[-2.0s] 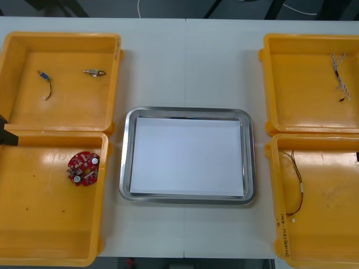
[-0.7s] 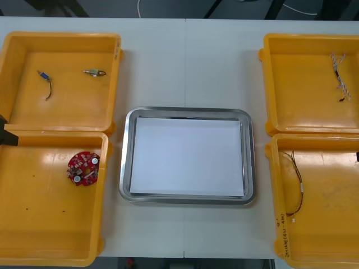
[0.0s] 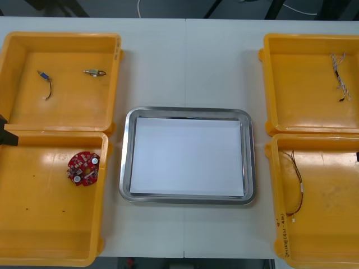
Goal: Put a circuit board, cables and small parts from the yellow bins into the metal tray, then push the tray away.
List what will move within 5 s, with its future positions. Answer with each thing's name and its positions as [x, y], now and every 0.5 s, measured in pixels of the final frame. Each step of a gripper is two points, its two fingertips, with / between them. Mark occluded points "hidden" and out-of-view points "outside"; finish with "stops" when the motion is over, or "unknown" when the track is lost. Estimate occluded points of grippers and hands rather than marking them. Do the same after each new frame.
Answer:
left gripper: [18, 141]/[0, 145] [18, 141]/[0, 145] [18, 141]/[0, 145] [18, 141]/[0, 145] [18, 141]/[0, 145] [18, 142]/[0, 147] [24, 143]/[2, 148] [30, 144]/[4, 149] [46, 150]/[21, 155] [61, 157]/[36, 161] [71, 162]/[46, 166]
right gripper: [357, 157]/[358, 163] [357, 157]/[358, 163] [357, 157]/[358, 163] [357, 157]/[358, 163] [357, 157]/[358, 163] outside outside [347, 160]/[358, 165] [342, 165]/[358, 171] [334, 170]/[356, 175] [324, 173]/[348, 178]

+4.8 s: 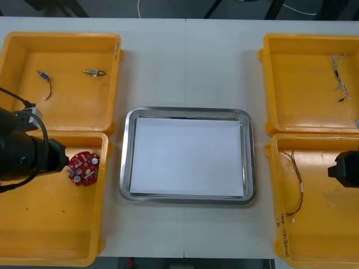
red round circuit board: [84, 169] [84, 169] [84, 169] [84, 169] [84, 169] [84, 169] [84, 169] [84, 170] [84, 170] [83, 171] [67, 171]
left gripper: [68, 161]/[44, 165] [74, 164]/[50, 168] [79, 168]/[57, 172] [83, 172]/[61, 176] [85, 174]/[64, 177] [86, 174]/[65, 177] [85, 173]/[66, 176] [83, 173]/[68, 175] [82, 172]/[70, 174] [80, 173]/[67, 175] [64, 173]/[50, 176]
right gripper: [328, 172]/[353, 177] [317, 174]/[341, 179] [306, 176]/[329, 181] [296, 181]/[318, 186] [292, 183]/[314, 188] [291, 185]/[312, 190] [291, 187]/[311, 192] stops

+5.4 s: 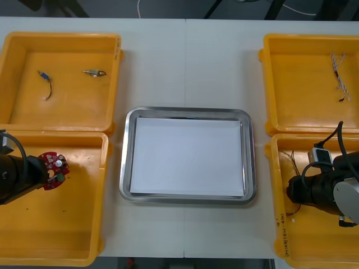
red round circuit board: [51, 171] [39, 184] [41, 187] [43, 191] stops
red, black and yellow wire harness: [297, 184] [297, 184] [297, 184] [297, 184] [296, 184] [305, 182] [329, 179] [353, 176] [358, 165] [358, 158] [357, 154]
left gripper: [48, 174]/[34, 178] [35, 188]/[21, 191] [37, 191]/[24, 194] [40, 193]/[26, 197] [44, 195]/[26, 199] [46, 196]/[24, 200] [42, 190]/[19, 195] [37, 181]/[14, 186] [44, 185]/[22, 190] [53, 191]/[31, 195] [58, 194]/[36, 198]
right gripper: [289, 189]/[310, 194] [289, 189]/[310, 194] [291, 188]/[308, 192] [293, 188]/[305, 191] [298, 188]/[302, 189] [310, 185]/[312, 186] [338, 181]/[340, 182] outside outside outside outside

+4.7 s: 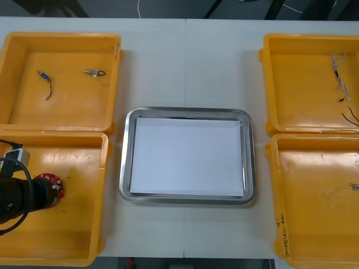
red round circuit board: [45, 191] [45, 191] [45, 191] [45, 191] [45, 190] [44, 190] [40, 189] [31, 186] [31, 168] [43, 151] [71, 134]
red, black and yellow wire harness: [358, 156] [356, 154] [353, 151] [351, 149] [350, 148] stops
left gripper: [57, 193]/[35, 197] [59, 195]/[37, 199] [61, 197]/[39, 201] [63, 199]/[42, 203] [62, 198]/[43, 201] [61, 196]/[45, 199] [57, 196]/[43, 198] [48, 192]/[33, 194] [49, 174]/[33, 177] [61, 157]/[46, 159] [87, 142]/[72, 142]

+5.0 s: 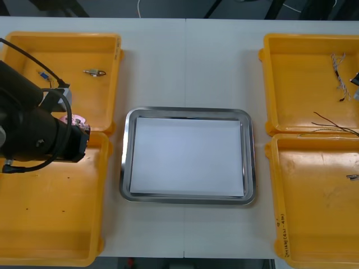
red round circuit board: [71, 134] [105, 131] [141, 140] hidden hidden hidden hidden [153, 170] stops
red, black and yellow wire harness: [351, 146] [351, 146] [351, 146] [351, 146] [351, 146] [351, 146] [351, 147] [352, 149] [352, 149] [337, 147] [318, 144]
left gripper: [87, 142]/[72, 142] [121, 139]/[107, 137] [158, 148]/[143, 146] [167, 164]/[153, 162] [169, 174]/[155, 171] [169, 177]/[155, 174] [172, 178]/[153, 174] [173, 169]/[151, 165] [149, 144]/[124, 143] [117, 124]/[91, 127] [84, 105]/[60, 114]

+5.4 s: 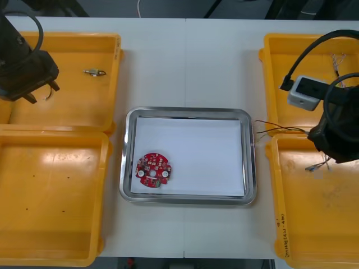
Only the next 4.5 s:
red, black and yellow wire harness: [303, 142] [264, 149] [234, 156] [219, 161] [211, 166] [208, 170] stops
left gripper: [58, 90]/[35, 103] [46, 82]/[25, 95] [39, 76]/[19, 88] [45, 70]/[28, 83] [50, 69]/[34, 81] [51, 71]/[36, 82] [51, 72]/[37, 83] [48, 75]/[40, 81] [47, 77]/[43, 80] [47, 77]/[43, 80]
right gripper: [323, 141]/[325, 138] [284, 146]/[285, 143] [252, 151]/[254, 149] [234, 156]/[235, 153] [223, 162]/[224, 159] [219, 166]/[219, 163] [216, 168]/[217, 165] [216, 171]/[217, 160] [217, 174]/[217, 155] [220, 173]/[221, 152]

